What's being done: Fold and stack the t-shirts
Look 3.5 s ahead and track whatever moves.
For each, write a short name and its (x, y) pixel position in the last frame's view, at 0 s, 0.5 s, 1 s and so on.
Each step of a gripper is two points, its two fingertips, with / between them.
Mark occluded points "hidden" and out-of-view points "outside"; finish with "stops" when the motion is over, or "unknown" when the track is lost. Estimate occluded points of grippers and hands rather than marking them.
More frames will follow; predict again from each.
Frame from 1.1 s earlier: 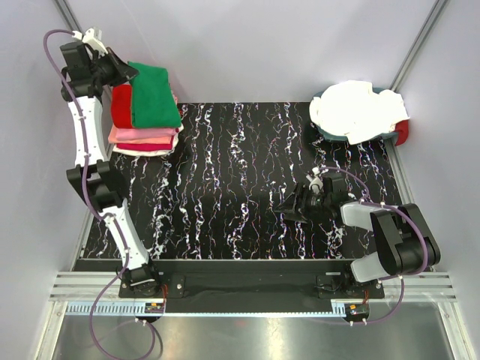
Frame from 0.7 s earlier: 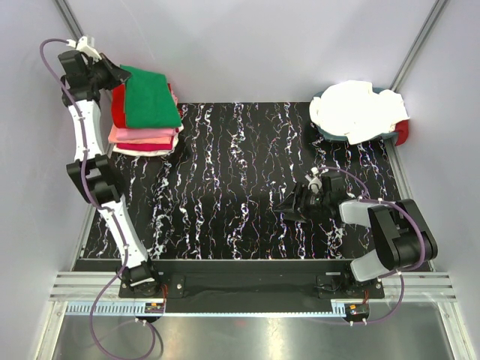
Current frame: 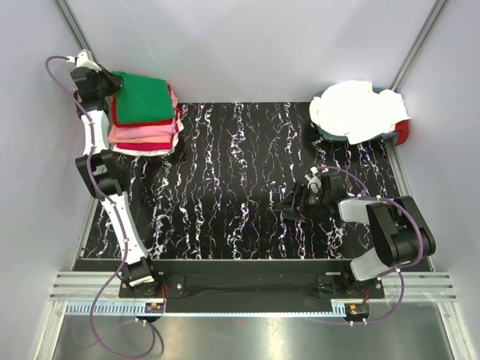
robot's left gripper: (118, 76)/(118, 76) (102, 82)/(119, 72) (89, 71)/(110, 60) (123, 93)/(137, 82) (116, 81)/(132, 70) (141, 91)/(163, 83) (176, 174)/(197, 170) (169, 188)/(191, 186)

